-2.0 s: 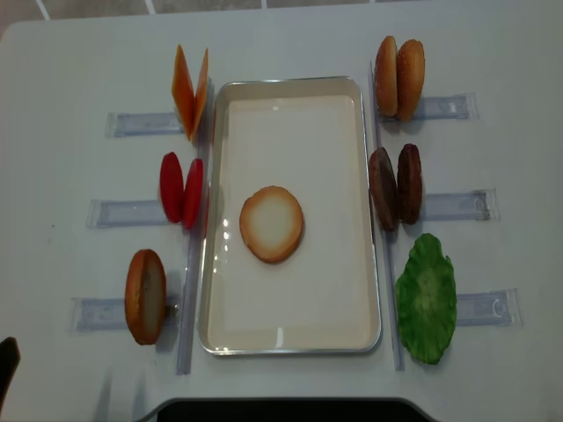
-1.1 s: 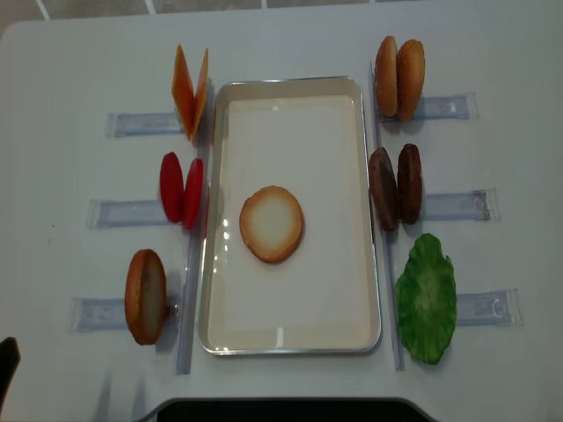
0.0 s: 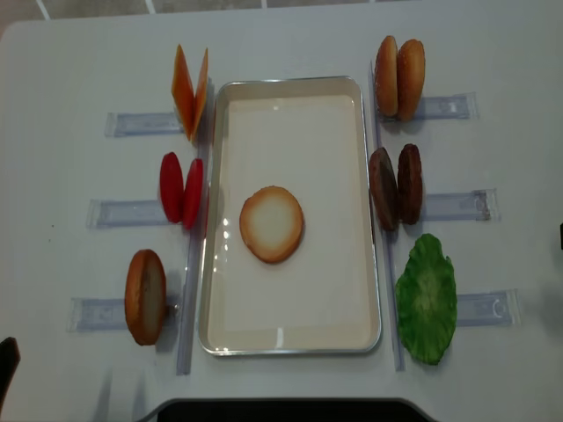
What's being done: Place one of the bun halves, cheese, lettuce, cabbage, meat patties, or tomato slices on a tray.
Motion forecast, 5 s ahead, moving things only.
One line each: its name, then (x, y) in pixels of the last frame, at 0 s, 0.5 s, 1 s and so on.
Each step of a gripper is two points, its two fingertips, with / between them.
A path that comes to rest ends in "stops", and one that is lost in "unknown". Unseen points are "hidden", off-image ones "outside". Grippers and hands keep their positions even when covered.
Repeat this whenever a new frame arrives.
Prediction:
green lettuce leaf: (428, 294) (428, 294) (428, 294) (428, 294) (428, 294) (428, 294) (428, 294) (429, 294) (415, 277) (393, 250) (328, 221)
right gripper: outside (532, 247)/(528, 217) (482, 267)/(468, 244) (435, 286)/(410, 269) (435, 284)/(410, 267) (436, 285)/(410, 268) (438, 289)/(414, 274) (439, 289)/(425, 279) (423, 268)/(414, 261) (399, 236)/(391, 228) (336, 212)/(329, 204)

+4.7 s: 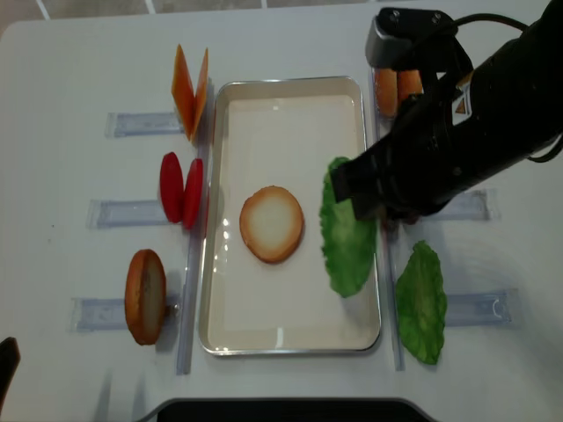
green lettuce leaf: (347, 227) (316, 217) (285, 208) (264, 209) (250, 200) (249, 191) (250, 208) (257, 225) (261, 231) stops
right gripper: (357, 218)/(350, 209) (324, 209)/(317, 200) (290, 200)/(284, 192) (269, 197)/(262, 189) (256, 187)/(250, 179) (252, 180)/(246, 172) (255, 195)/(249, 188) (271, 178)/(270, 158) (286, 167)/(289, 138) (376, 123)/(379, 93) (522, 39)/(524, 9)

